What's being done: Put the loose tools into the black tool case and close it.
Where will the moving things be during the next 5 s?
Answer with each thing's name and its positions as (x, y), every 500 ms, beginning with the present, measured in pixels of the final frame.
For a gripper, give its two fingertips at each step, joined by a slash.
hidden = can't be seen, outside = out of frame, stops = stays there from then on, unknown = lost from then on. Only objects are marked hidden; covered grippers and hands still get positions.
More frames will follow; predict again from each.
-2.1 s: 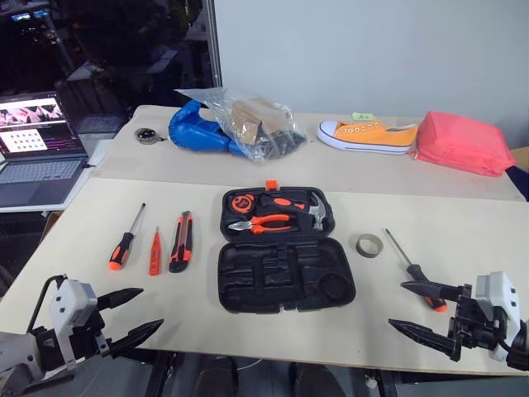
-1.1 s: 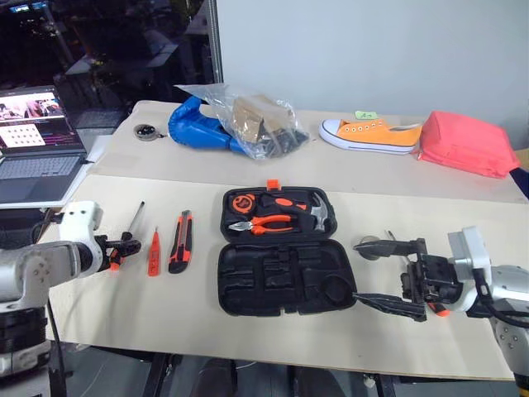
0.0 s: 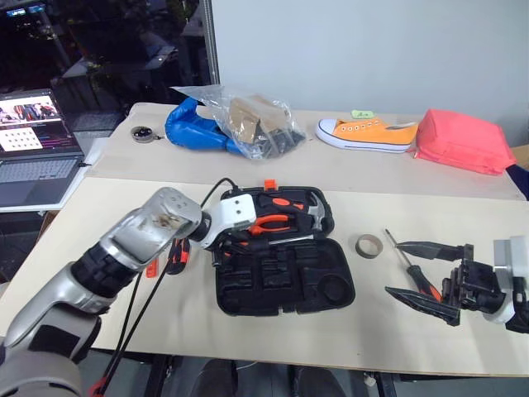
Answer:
black and orange screwdriver: (264, 244) (263, 251) (263, 251) (265, 251) (265, 251) (263, 252) (267, 252) (266, 252) stops
black and orange screwdriver: (419, 275) (419, 275) (419, 275) (419, 275) (419, 275) (419, 275) (422, 276) (424, 269) (377, 252) (299, 251) (293, 263)
left gripper: (246, 241)/(249, 251) (246, 246)/(248, 256) (245, 247)/(248, 260) (266, 241)/(267, 246) (266, 244)/(268, 250) (264, 245)/(267, 255) (269, 241)/(274, 278) (260, 238)/(269, 286) (224, 250)/(236, 297) (186, 269)/(199, 318) (184, 270)/(199, 322)
right gripper: (395, 246)/(385, 288) (395, 232)/(386, 277) (389, 232)/(381, 278) (389, 236)/(380, 280) (394, 239)/(384, 283) (404, 245)/(388, 282) (435, 261)/(410, 283) (437, 266)/(421, 277) (384, 251)/(377, 258) (306, 245)/(303, 252) (303, 257)/(299, 265)

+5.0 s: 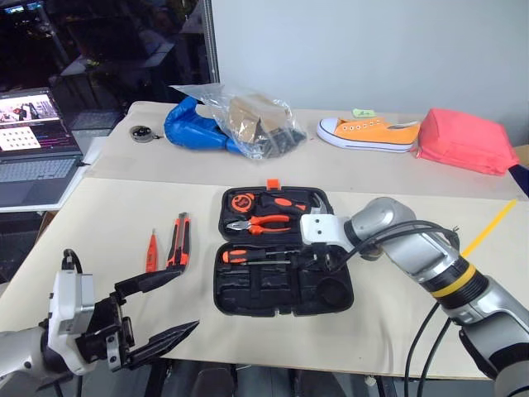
orange voltage tester pen: (151, 255) (150, 255) (148, 255) (149, 255) (152, 254) (150, 252) (165, 254) (207, 263) (249, 272) (260, 275) (260, 275)
left gripper: (184, 270)/(199, 322) (183, 269)/(199, 320) (182, 270)/(198, 319) (162, 257)/(187, 290) (136, 243)/(168, 253) (144, 254)/(158, 259) (161, 259)/(168, 263) (199, 262)/(205, 271) (237, 266)/(241, 278) (248, 267)/(252, 282) (252, 263)/(255, 281)
right gripper: (303, 257)/(299, 265) (299, 257)/(297, 266) (290, 253)/(288, 260) (294, 245)/(291, 257) (307, 228)/(302, 251) (320, 230)/(318, 269) (335, 235)/(332, 280) (357, 245)/(351, 291) (378, 255)/(370, 301) stops

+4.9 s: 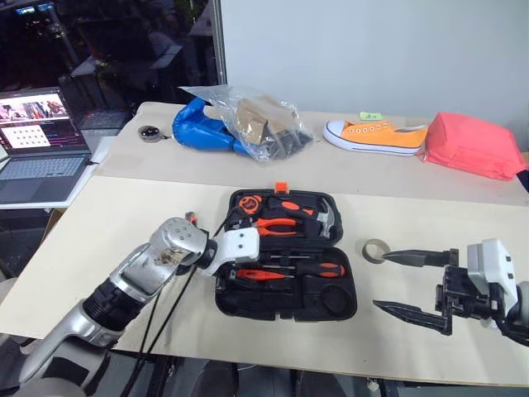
orange and black utility knife: (184, 246) hidden (187, 246) (184, 246) (188, 245) (234, 247) (271, 294) (271, 301) stops
left gripper: (252, 265)/(256, 285) (250, 257)/(251, 261) (242, 256)/(245, 261) (198, 217)/(209, 225) (181, 247)/(198, 250) (222, 245)/(226, 264) (255, 290)/(262, 309) (259, 298)/(263, 312) (264, 299)/(267, 308) (269, 299)/(270, 305) (263, 278)/(264, 285)
right gripper: (382, 256)/(373, 301) (376, 253)/(366, 298) (375, 252)/(366, 296) (370, 247)/(361, 292) (364, 240)/(359, 285) (369, 248)/(367, 294) (388, 262)/(382, 309) (389, 263)/(383, 310) (391, 262)/(385, 309) (393, 261)/(387, 307) (389, 249)/(377, 289)

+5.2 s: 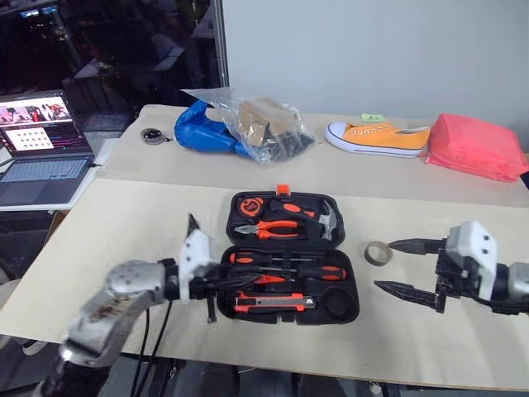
black and orange screwdriver: (269, 259) (269, 259) (268, 258) (267, 258) (267, 258) (267, 257) (268, 256) (268, 256) (265, 252) (256, 244) (249, 239)
black and orange screwdriver: (301, 270) (301, 270) (301, 270) (301, 270) (301, 270) (300, 270) (299, 269) (299, 269) (295, 265) (284, 258) (275, 255)
orange voltage tester pen: (257, 278) (257, 278) (256, 278) (255, 278) (255, 278) (255, 277) (256, 275) (256, 275) (252, 270) (241, 260) (232, 253)
orange and black utility knife: (274, 304) (274, 304) (272, 304) (270, 304) (270, 304) (270, 302) (270, 299) (270, 299) (266, 295) (251, 284) (238, 277)
roll of tape: (378, 253) (378, 253) (380, 249) (361, 271) (338, 300) (334, 302) (334, 301) (334, 301) (329, 297) (312, 292) (299, 289)
black tool case: (287, 258) (287, 258) (286, 258) (284, 258) (284, 258) (285, 257) (285, 256) (285, 256) (282, 251) (272, 238) (264, 232)
orange tape measure: (250, 205) (250, 205) (250, 205) (250, 205) (250, 205) (250, 205) (250, 205) (250, 203) (248, 199) (240, 185) (232, 180)
orange-handled pliers: (268, 228) (268, 228) (268, 228) (268, 228) (268, 228) (268, 228) (268, 228) (268, 227) (266, 223) (259, 214) (252, 209)
claw hammer: (303, 212) (303, 212) (303, 212) (303, 212) (303, 212) (303, 212) (303, 211) (304, 211) (303, 208) (298, 199) (294, 198)
left gripper: (260, 270)/(261, 276) (257, 231)/(272, 267) (258, 227)/(278, 270) (253, 245)/(266, 290) (243, 265)/(249, 316) (220, 244)/(233, 282) (205, 202)/(225, 214) (221, 206)/(229, 215) (228, 205)/(228, 212) (219, 192)/(219, 199) (210, 186)/(210, 193)
right gripper: (388, 245)/(374, 282) (380, 247)/(369, 272) (374, 249)/(367, 259) (359, 274)/(352, 283) (338, 301)/(331, 315) (330, 264)/(324, 277) (324, 207)/(321, 216) (334, 211)/(332, 218) stops

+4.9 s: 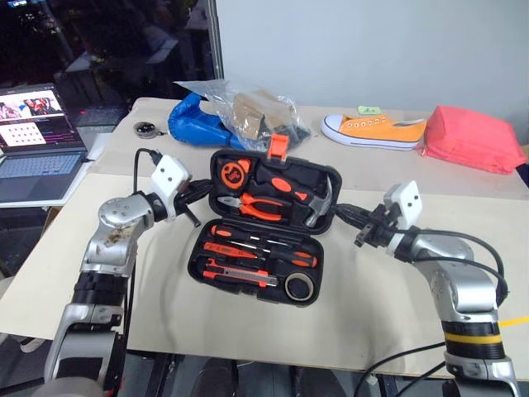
black tool case: (264, 227) (265, 250) (277, 282) (268, 268) (261, 250) (246, 228) stops
orange tape measure: (234, 174) (225, 198) hidden hidden hidden hidden hidden hidden hidden hidden hidden
orange-handled pliers: (253, 206) (250, 220) hidden hidden hidden hidden hidden hidden hidden hidden hidden
claw hammer: (295, 193) (291, 216) hidden hidden hidden hidden hidden hidden hidden hidden hidden
left gripper: (212, 182)/(212, 189) (197, 205)/(200, 219) (168, 236)/(177, 274) (191, 256)/(195, 304) (211, 269)/(213, 323) (229, 246)/(237, 291) (235, 242)/(251, 272) (227, 246)/(242, 278) stops
right gripper: (336, 206)/(334, 212) (345, 248)/(344, 256) (390, 345)/(390, 364) (350, 316)/(349, 328) (308, 276)/(306, 281) (294, 237)/(288, 245) (285, 248)/(263, 270) (280, 251)/(259, 263) (277, 251)/(260, 259) stops

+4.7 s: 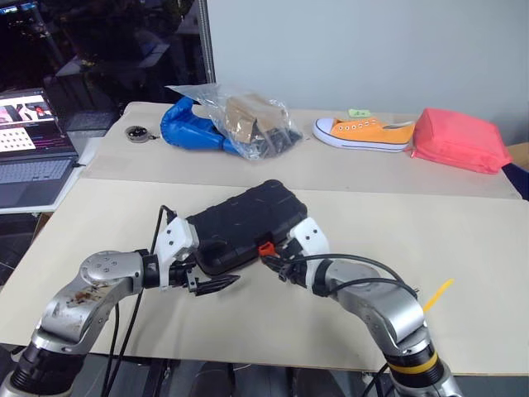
right gripper: (277, 249)/(260, 257) (279, 250)/(263, 258) (281, 251)/(266, 260) (284, 243)/(259, 260) (282, 254)/(259, 268) (280, 257)/(261, 268) (278, 257)/(263, 265) (278, 255)/(264, 262) (276, 251)/(263, 257) (282, 253)/(274, 256) (274, 254)/(268, 258)

